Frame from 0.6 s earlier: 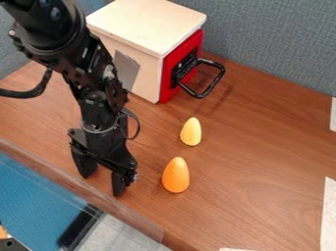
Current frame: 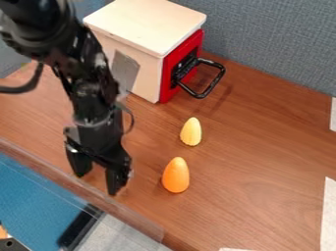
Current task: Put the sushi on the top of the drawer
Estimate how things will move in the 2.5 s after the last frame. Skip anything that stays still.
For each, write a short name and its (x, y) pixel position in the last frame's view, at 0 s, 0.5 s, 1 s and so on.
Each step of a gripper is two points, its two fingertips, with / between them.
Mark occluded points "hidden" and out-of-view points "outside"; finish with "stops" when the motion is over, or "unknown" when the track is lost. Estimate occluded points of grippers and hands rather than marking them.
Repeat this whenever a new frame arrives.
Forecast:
salmon sushi: hidden (101, 138) (101, 138) (104, 132) (119, 87) (145, 24)
black gripper: (81, 173)/(113, 193) (82, 131)/(112, 149) (86, 127)/(111, 144) (97, 134)/(116, 147) (111, 89)/(132, 100) (134, 27)/(157, 37)

